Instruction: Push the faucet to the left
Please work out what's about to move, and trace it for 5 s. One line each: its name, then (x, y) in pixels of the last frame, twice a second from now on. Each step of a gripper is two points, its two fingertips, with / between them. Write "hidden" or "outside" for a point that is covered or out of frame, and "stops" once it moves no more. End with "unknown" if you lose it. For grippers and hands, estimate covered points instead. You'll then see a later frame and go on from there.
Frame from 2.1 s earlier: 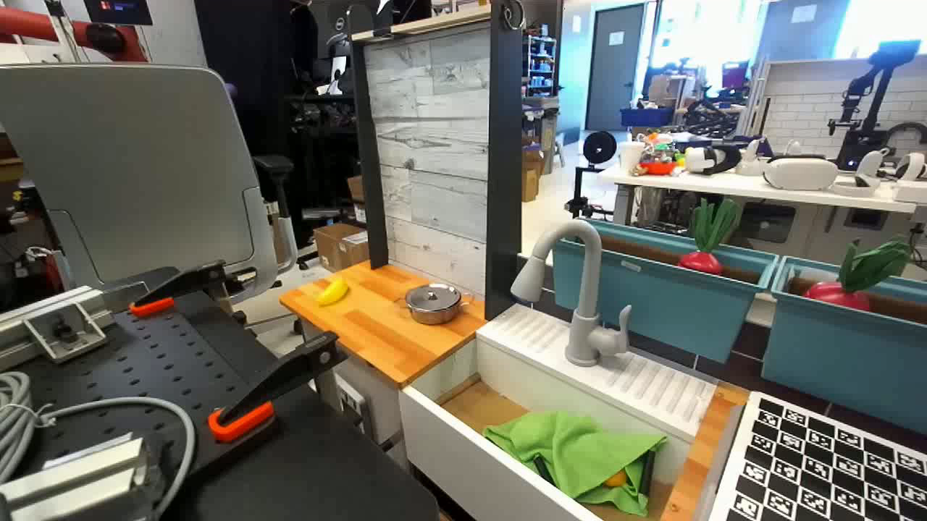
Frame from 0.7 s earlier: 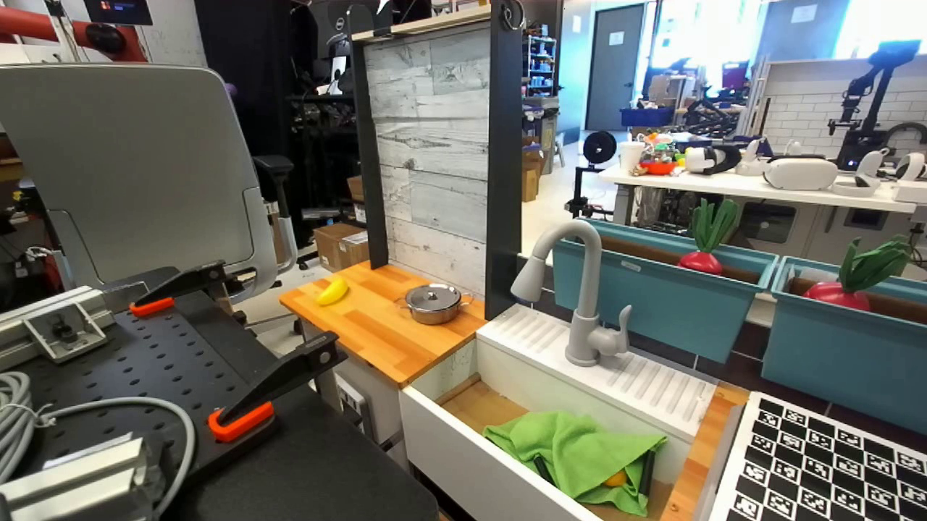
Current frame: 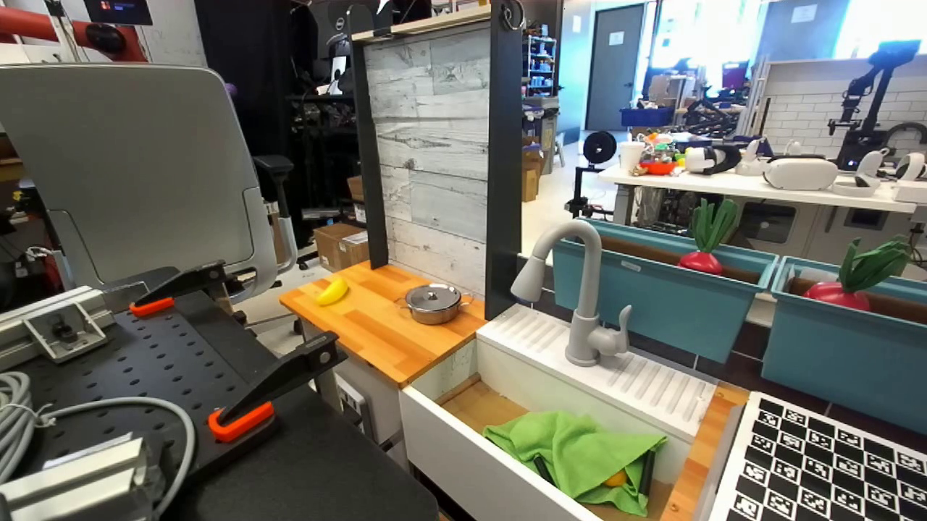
gripper: outside outside outside (375, 45)/(337, 46) (443, 116)/(407, 109) (498, 183)/(458, 169) (535, 232)/(492, 213) (565, 254)/(518, 233) (549, 257)/(515, 240) (549, 261)/(537, 255) (542, 260)/(532, 252)

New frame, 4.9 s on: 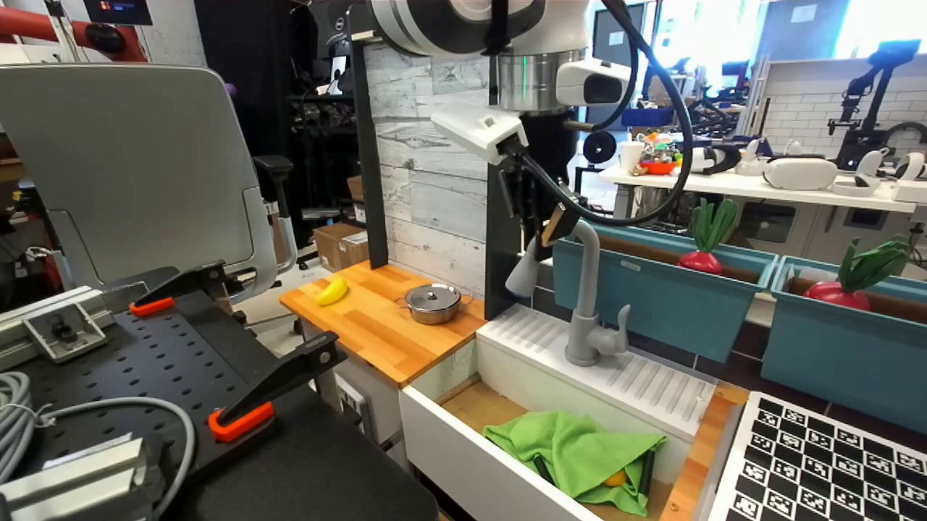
gripper: (542, 260)/(532, 252) (539, 255)/(531, 246) (538, 252)/(530, 244) (536, 250)/(526, 239) (534, 249)/(511, 222) (534, 247)/(510, 217) (533, 245)/(512, 213) (534, 242)/(516, 209) (534, 241)/(518, 207) (533, 243)/(515, 209) (527, 227)/(503, 193)

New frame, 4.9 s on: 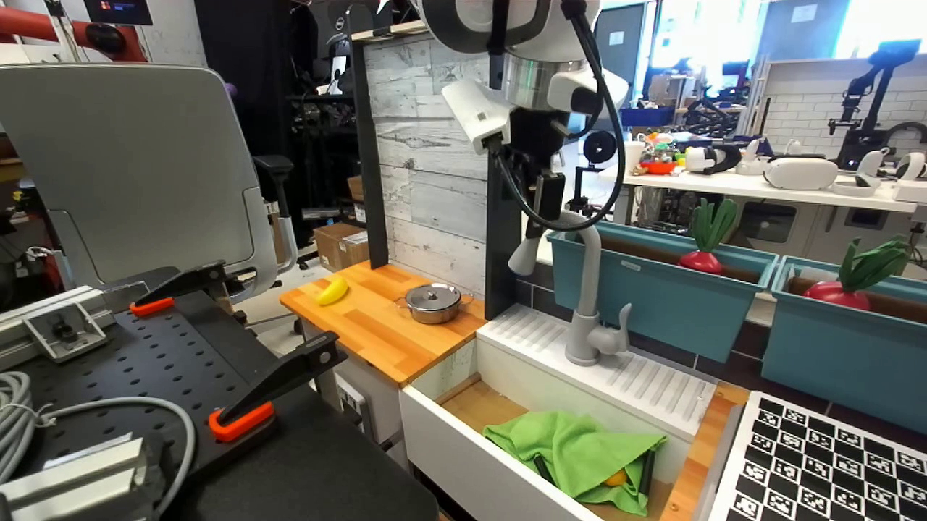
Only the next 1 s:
gripper: (531, 237)/(508, 203) (517, 203)/(487, 168) (482, 205)/(443, 171)

